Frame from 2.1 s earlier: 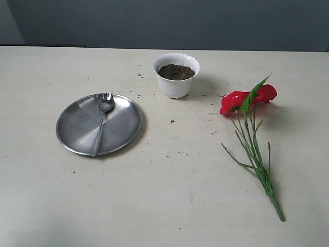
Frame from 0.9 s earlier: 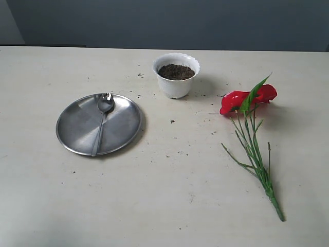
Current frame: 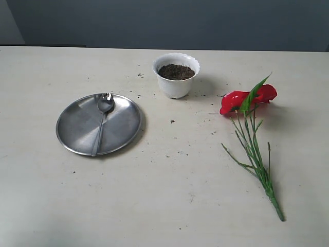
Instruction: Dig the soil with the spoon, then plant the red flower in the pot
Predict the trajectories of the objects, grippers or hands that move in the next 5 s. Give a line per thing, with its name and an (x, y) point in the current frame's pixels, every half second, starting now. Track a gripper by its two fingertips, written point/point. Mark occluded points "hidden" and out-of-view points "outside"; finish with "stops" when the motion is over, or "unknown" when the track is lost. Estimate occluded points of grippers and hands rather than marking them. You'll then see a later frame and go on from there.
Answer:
black robot gripper: outside outside outside outside outside (307, 74)/(309, 76) (297, 89)/(298, 91) (282, 95)/(284, 98) (265, 103)/(268, 106) (245, 127)/(252, 127) (237, 138)/(265, 134)

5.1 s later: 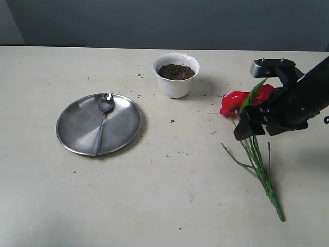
red artificial flower with green stems: (253, 138) (253, 138) (252, 138) (250, 138) (247, 140) (248, 143) stops
black robot gripper: (236, 139)/(270, 134) (230, 147)/(263, 137) (229, 155)/(262, 144) (225, 155)/(258, 143) (227, 161)/(257, 149) (227, 169)/(257, 154) (228, 168)/(257, 154) (230, 167)/(256, 155) (231, 166)/(255, 155) (232, 166)/(255, 155) (234, 166)/(255, 155)

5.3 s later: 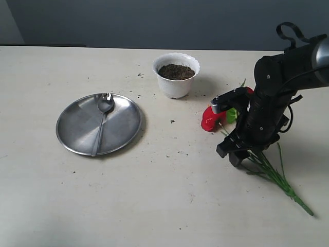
red artificial flower with green stems: (249, 143) (249, 143) (249, 144) (248, 144) (248, 140) (249, 135) (249, 131) (262, 68) (297, 40) (316, 17) (326, 9)
black robot gripper: (235, 166)/(256, 155) (235, 167)/(256, 156) (236, 168)/(252, 159) (238, 168)/(247, 161) (239, 161)/(248, 155) (241, 154)/(248, 150) (243, 147)/(249, 144) (257, 86)/(263, 84) (293, 55)/(299, 53) (315, 28)/(321, 26) outside

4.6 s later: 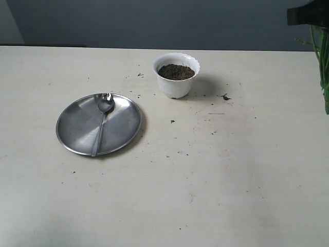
red artificial flower with green stems: (319, 13) (327, 8) (303, 7) (264, 2) (226, 1) (219, 1) (212, 1) (201, 2) (181, 5) (181, 9) (182, 13)
black robot gripper: (319, 23)/(325, 21) outside (307, 6)/(314, 4) outside outside outside outside outside (166, 6)/(168, 3) (165, 16)/(167, 11) (164, 23)/(166, 18)

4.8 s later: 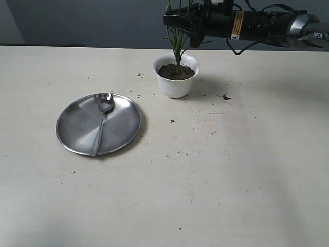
red artificial flower with green stems: (181, 11) (182, 15) (182, 18) (184, 20) (184, 22) (181, 23) (179, 24) stops
black robot gripper: (164, 21)/(166, 16) (165, 25)/(166, 21) (166, 30)/(167, 25) (171, 34)/(173, 29) (174, 39)/(176, 32) (172, 40)/(174, 34) stops

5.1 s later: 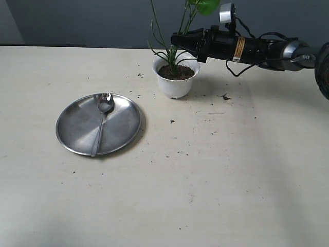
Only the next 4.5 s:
red artificial flower with green stems: (179, 23) (179, 23) (178, 24) (174, 28) (186, 30) (189, 28) (169, 32) (166, 31) (169, 28) (171, 26)
white pot of soil: (176, 75) (176, 75) (176, 75) (175, 75) (168, 72) (166, 71) (159, 69) stops
black robot gripper: (171, 41)/(173, 35) (171, 41)/(173, 34) (172, 44)/(174, 37) (175, 59)/(177, 53) (177, 63)/(179, 57) (176, 62)/(178, 55) (163, 66)/(165, 60) (161, 65)/(163, 59) (162, 62)/(164, 56) (162, 59)/(164, 54)

